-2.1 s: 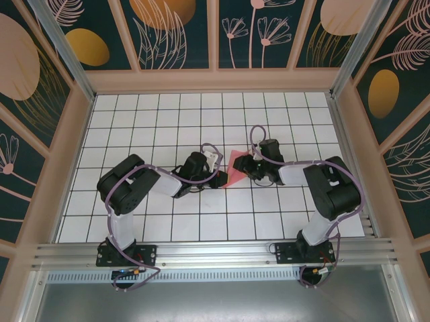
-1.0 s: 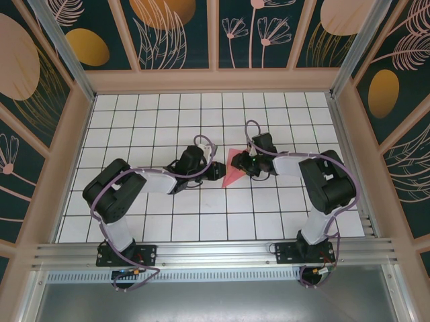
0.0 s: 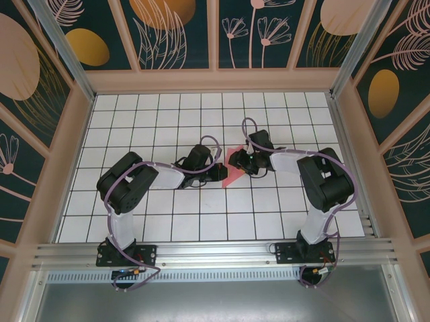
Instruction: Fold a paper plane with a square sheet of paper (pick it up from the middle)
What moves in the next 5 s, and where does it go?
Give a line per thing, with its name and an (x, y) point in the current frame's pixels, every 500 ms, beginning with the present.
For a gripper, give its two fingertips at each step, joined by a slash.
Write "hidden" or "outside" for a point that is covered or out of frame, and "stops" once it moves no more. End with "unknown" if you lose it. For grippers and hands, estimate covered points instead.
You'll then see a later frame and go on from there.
robot's left gripper: (227, 173)/(228, 173) (227, 173)/(228, 173) (224, 165)/(226, 165) (227, 170)/(229, 169) (229, 170)/(231, 170) (229, 172)/(232, 171) (229, 173)/(231, 173) (226, 173)/(227, 173) stops

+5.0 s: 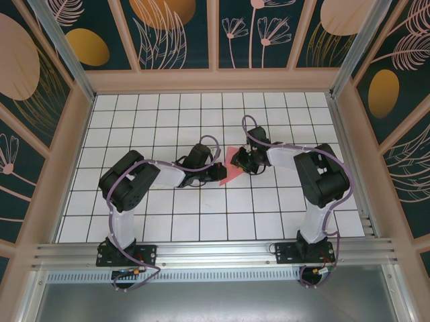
robot's left gripper: (226, 174)/(227, 174) (226, 174)/(227, 174) (226, 173)/(226, 173) (226, 173)/(226, 173) (226, 173)/(226, 173) (220, 167)/(221, 167) (223, 172)/(223, 172) (223, 170)/(224, 170) (221, 173)/(221, 173) stops
robot's right gripper: (233, 165)/(238, 168) (235, 159)/(239, 161) (231, 168)/(232, 169) (229, 166)/(230, 167) (229, 166)/(230, 166) (229, 166)/(230, 166) (227, 167)/(227, 167) (226, 167)/(227, 167) (226, 167)/(226, 167) (234, 160)/(234, 160) (229, 158)/(230, 158)

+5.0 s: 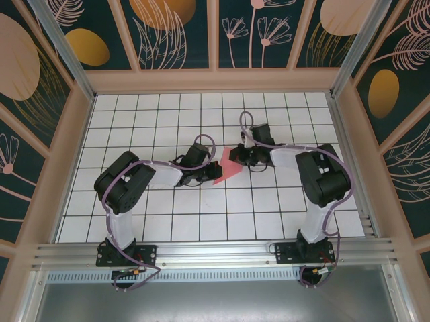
robot's left gripper: (221, 173)/(221, 173) (220, 173)/(221, 173) (220, 173)/(221, 173) (220, 173)/(220, 173) (218, 174)/(219, 174) (214, 180)/(216, 180) (217, 178)/(221, 177) (217, 179)/(221, 178) (215, 179)/(220, 179) (220, 172)/(224, 171) (219, 176)/(223, 175)
robot's right gripper: (229, 157)/(230, 157) (230, 158)/(231, 158) (240, 146)/(240, 146) (226, 154)/(226, 154) (225, 163)/(225, 163) stops

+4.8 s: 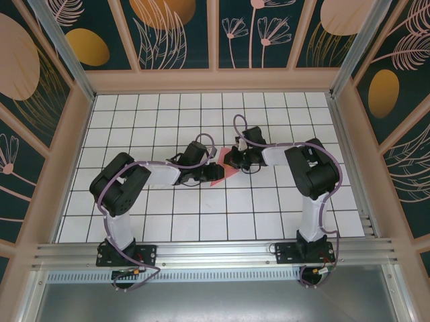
robot's left gripper: (220, 175)/(224, 174) (218, 176)/(222, 175) (217, 178)/(217, 178) (213, 182)/(214, 182) (207, 187)/(208, 187) (215, 179)/(215, 179) (213, 181)/(214, 181) (213, 181)/(214, 181) (214, 176)/(215, 176) (213, 180)/(213, 180) (212, 180)/(213, 180)
robot's right gripper: (224, 163)/(224, 163) (224, 163)/(224, 164) (224, 163)/(224, 164) (224, 163)/(224, 164) (224, 163)/(224, 164) (224, 163)/(224, 164) (224, 163)/(225, 164) (217, 175)/(217, 175) (216, 175)/(216, 175) (216, 175)/(216, 175) (222, 166)/(222, 166)

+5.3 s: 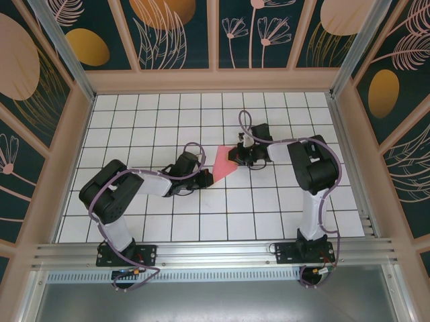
pink folded paper: (225, 162) (225, 162) (224, 162) (224, 162) (223, 162) (221, 156) (221, 149) (219, 148) (218, 148) (208, 147) (198, 151)
robot's left gripper: (212, 180)/(213, 180) (212, 180)/(213, 180) (210, 170)/(218, 168) (189, 155)/(209, 151) (182, 157)/(201, 150) (185, 160)/(202, 152) (203, 160)/(215, 154) (211, 155)/(216, 151) (212, 155)/(213, 154) (193, 147)/(194, 146) (179, 150)/(180, 150)
robot's right gripper: (227, 158)/(227, 159) (235, 147)/(235, 147) (239, 145)/(245, 150) (224, 157)/(229, 161) (222, 159)/(227, 163) (219, 158)/(220, 158) (221, 144)/(221, 144) (219, 146)/(219, 146) (219, 146)/(220, 147) (235, 136)/(244, 141) (245, 144)/(256, 149)

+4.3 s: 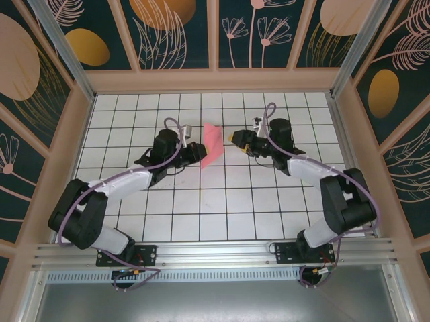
pink folded paper: (212, 145) (202, 149) (193, 153) (190, 154) (190, 154) (206, 158) (219, 161) (219, 162) (220, 165) stops
robot's left gripper: (206, 150)/(207, 150) (176, 146)/(177, 146) (189, 152)/(200, 152) (165, 137)/(187, 132) (135, 153)/(157, 144) (141, 151)/(162, 142) (155, 153)/(175, 143) (161, 153)/(179, 143) (164, 153)/(181, 144) (178, 164)/(189, 155) (194, 175)/(204, 166)
robot's right gripper: (229, 138)/(235, 143) (242, 143)/(253, 148) (247, 144)/(259, 149) (210, 156)/(218, 158) (184, 159)/(190, 160) (204, 169)/(211, 169) (215, 158)/(223, 159) (204, 157)/(211, 159) (207, 166)/(214, 167) (220, 167)/(226, 168) (227, 167)/(232, 169)

